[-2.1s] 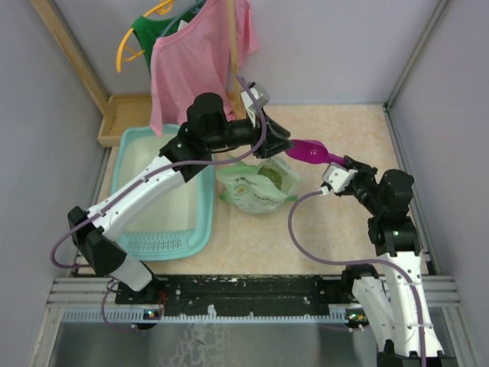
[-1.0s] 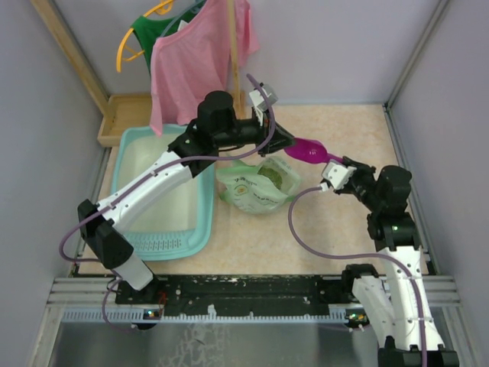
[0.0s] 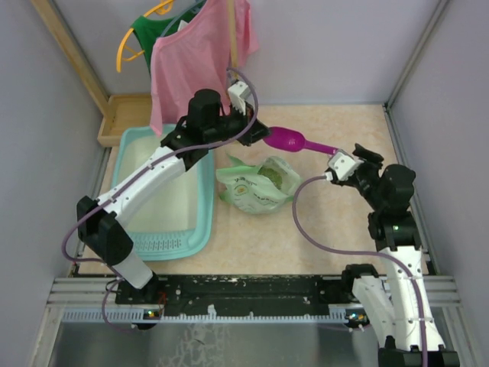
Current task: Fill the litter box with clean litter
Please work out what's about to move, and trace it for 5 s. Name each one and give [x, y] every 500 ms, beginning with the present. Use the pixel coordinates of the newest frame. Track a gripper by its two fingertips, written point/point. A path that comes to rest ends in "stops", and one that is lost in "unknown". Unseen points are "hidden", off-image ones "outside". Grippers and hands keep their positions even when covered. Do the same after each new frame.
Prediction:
magenta plastic scoop: [296, 142] [284, 116] [280, 118] [277, 121] [280, 124] [283, 125] [285, 126] [286, 127] [288, 128] [291, 129] [292, 129]
robot's left gripper: [271, 131]/[271, 131] [255, 110]/[255, 110] [239, 109]/[239, 109] [247, 115]/[247, 115] [251, 118]/[251, 118] [254, 118]/[254, 118] [255, 119]/[255, 119] [255, 120]/[255, 120] [259, 122]/[259, 122] stops
robot's right gripper: [343, 158]/[357, 144] [350, 112]/[368, 102] [347, 113]/[347, 118] [328, 123]/[327, 122] [324, 127]/[323, 127] [319, 131]/[318, 130] [318, 133]/[317, 133] [320, 132]/[319, 132] [321, 128]/[320, 129] stops

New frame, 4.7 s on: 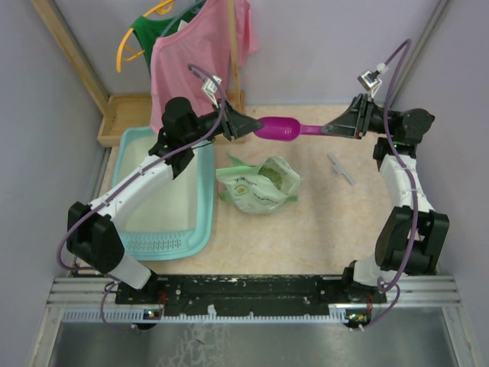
magenta plastic scoop: [292, 129] [293, 129] [292, 132] [302, 127] [311, 90] [320, 55] [328, 44] [336, 66] [337, 130] [327, 149] [329, 137]
robot's left gripper: [261, 123]/[261, 123] [263, 123]/[263, 123] [248, 112]/[261, 124] [226, 130]/[238, 146] [221, 141]/[232, 155] [215, 127]/[229, 142] [210, 125]/[225, 140] [205, 124]/[221, 139] [210, 134]/[223, 154] [215, 137]/[228, 164] [229, 135]/[239, 161]
robot's right gripper: [321, 128]/[320, 128] [321, 128]/[320, 129] [321, 130]/[320, 131] [331, 126]/[330, 127] [349, 78]/[349, 77] [358, 52]/[358, 51] [358, 39]/[359, 39] [365, 58]/[370, 59] [343, 144]/[348, 142] [341, 144]/[347, 143] [345, 133]/[351, 131]

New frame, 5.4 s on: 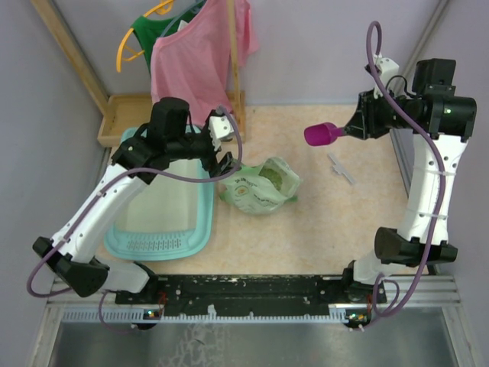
magenta plastic scoop: [329, 134] [324, 135] [312, 147] [304, 166] [295, 165] [288, 166] [284, 171] [278, 173] [277, 174] stops
robot's left gripper: [233, 141]/[241, 168] [236, 149]/[243, 176] [241, 158]/[243, 166] [246, 158]/[246, 159] [246, 161]/[246, 161] [251, 164]/[251, 164] [253, 163]/[253, 163] [253, 163]/[253, 163] [254, 164]/[254, 164] [257, 162]/[257, 162] [255, 158]/[255, 158]
robot's right gripper: [345, 130]/[350, 128] [341, 131]/[346, 128] [333, 146]/[337, 143] [324, 162]/[328, 159] [314, 154]/[318, 152] [299, 156]/[303, 153] [289, 163]/[293, 160] [280, 166]/[284, 163] [276, 166]/[280, 163] [274, 170]/[278, 167] [275, 166]/[278, 164]

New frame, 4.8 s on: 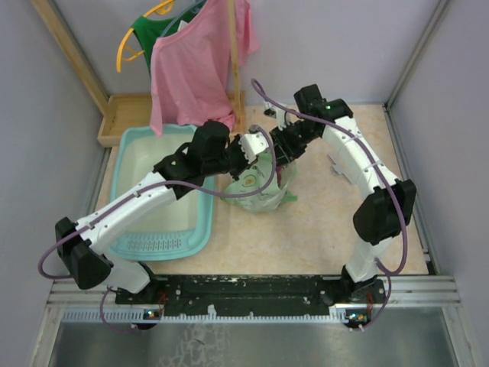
magenta plastic scoop: [277, 177] [275, 179] [273, 181] [270, 181] [270, 182] [270, 182] [273, 180] [276, 178] [276, 175] [277, 168] [278, 161]
robot's left gripper: [257, 160]/[257, 160] [252, 157]/[252, 157] [251, 158]/[251, 158] [249, 157]/[249, 157] [248, 156]/[248, 156] [248, 156]/[248, 156] [247, 156]/[247, 156] [246, 158]/[246, 158] [244, 159]/[244, 159] [243, 162]/[243, 162] [242, 163]/[242, 163]
robot's right gripper: [274, 169]/[277, 166] [274, 168]/[276, 166] [272, 171]/[274, 169] [271, 173]/[273, 170] [271, 174]/[273, 171] [273, 173]/[275, 171] [278, 170]/[280, 169] [284, 168]/[286, 167] [284, 167]/[286, 167] [288, 155]/[289, 155] [292, 148]/[293, 149]

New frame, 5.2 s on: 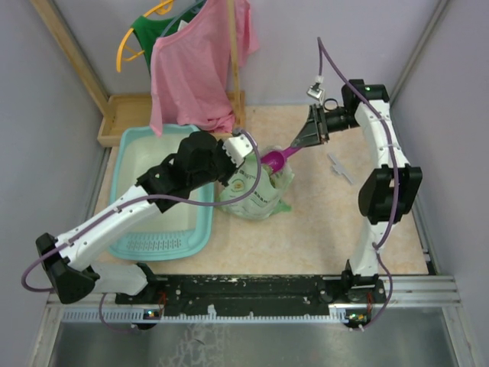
magenta plastic scoop: [279, 158] [284, 157] [288, 154] [289, 154] [290, 153] [290, 157] [291, 161] [294, 161] [296, 156] [298, 142] [299, 139]
green litter pellets: [267, 170] [270, 167] [274, 164] [274, 163] [275, 162] [274, 167] [274, 171] [278, 170] [277, 165] [284, 150] [285, 147]
robot's left gripper: [242, 162]/[242, 162] [243, 151]/[246, 156] [242, 146]/[247, 153] [237, 134]/[244, 141] [242, 127]/[249, 133] [241, 132]/[248, 138] [243, 133]/[249, 139] [243, 134]/[250, 140] [243, 134]/[249, 140] [238, 130]/[244, 135] [236, 129]/[243, 134]
robot's right gripper: [292, 147]/[293, 147] [299, 146]/[300, 146] [307, 143]/[308, 143] [308, 142]/[309, 143] [312, 142]/[313, 142] [312, 146]/[313, 147] [311, 152]/[311, 153] [318, 150]/[318, 152] [320, 147]/[320, 149] [324, 134]/[323, 136] [326, 130]/[325, 132]

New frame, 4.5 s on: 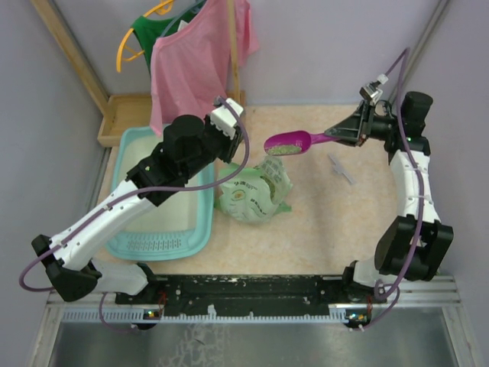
magenta plastic scoop: [298, 141] [299, 139] [287, 134] [260, 135] [217, 149] [191, 161] [178, 172] [177, 171] [181, 166] [186, 160] [188, 154]
green litter pellets: [284, 149] [285, 147] [273, 143] [248, 146] [209, 161] [185, 173] [173, 184] [171, 185] [174, 186] [177, 188] [178, 193]
robot's left gripper: [238, 130]/[244, 135] [236, 129]/[243, 134] [205, 116]/[211, 119] [179, 114]/[186, 116] [162, 121]/[169, 122] [165, 127]/[172, 128] [166, 129]/[172, 130] [170, 132]/[175, 133] [168, 134]/[174, 135] [168, 134]/[175, 136] [171, 135]/[178, 136]
robot's right gripper: [324, 133]/[324, 135] [326, 130]/[325, 132] [313, 121]/[312, 123] [283, 119]/[282, 121] [235, 129]/[234, 131] [205, 139]/[204, 140] [190, 155]/[189, 156] [184, 152]/[184, 153] [177, 147]/[177, 147] [189, 151]/[192, 149] [195, 143]/[197, 140]

